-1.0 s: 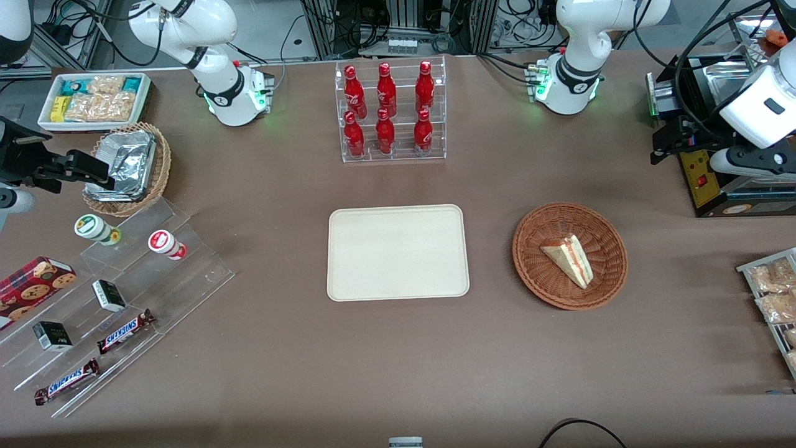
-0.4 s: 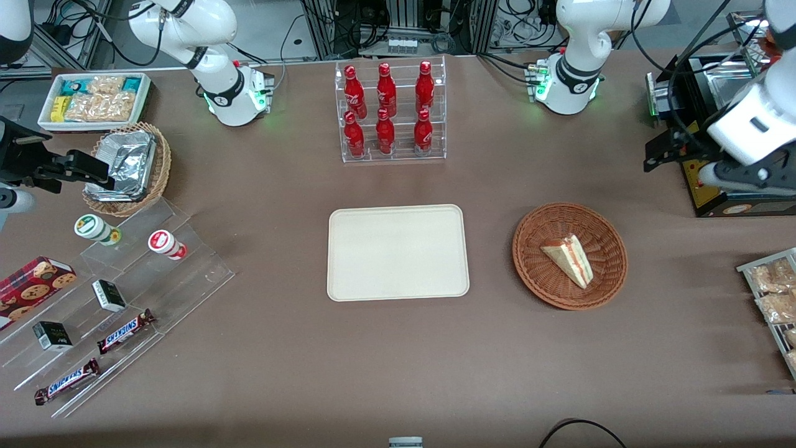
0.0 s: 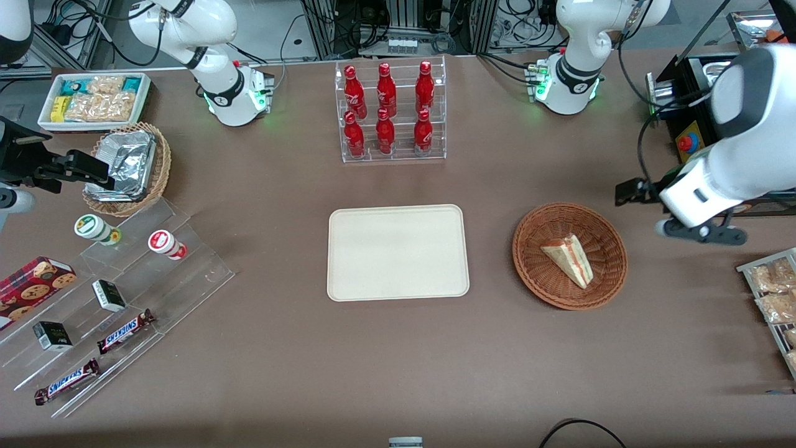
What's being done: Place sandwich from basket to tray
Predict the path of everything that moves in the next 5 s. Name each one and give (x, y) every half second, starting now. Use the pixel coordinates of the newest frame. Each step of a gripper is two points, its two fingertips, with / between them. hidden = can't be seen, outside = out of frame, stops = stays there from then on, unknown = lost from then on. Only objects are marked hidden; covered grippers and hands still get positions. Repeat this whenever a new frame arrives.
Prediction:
triangular sandwich: (568, 259) (568, 259) (568, 259) (568, 259) (567, 259) (550, 260) (534, 262) (505, 262) (443, 256) (410, 255) (405, 255)
gripper: (618, 201)/(662, 207) (581, 229)/(620, 231) (574, 256)/(603, 238) (568, 258)/(588, 234) (560, 258)/(581, 234) (564, 255)/(572, 245) (561, 253)/(565, 249) (503, 249)/(508, 247) (433, 241)/(438, 240) (404, 236)/(409, 235) (402, 240)/(407, 239)

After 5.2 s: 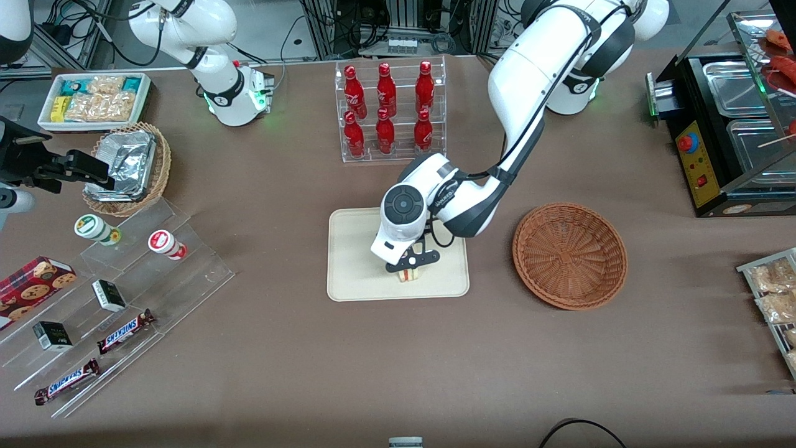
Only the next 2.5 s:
gripper: (400, 240)/(408, 239) (386, 243)/(417, 236) (419, 246)/(458, 239) (496, 262)/(538, 259) (572, 247)/(617, 251) (611, 227)/(659, 234)

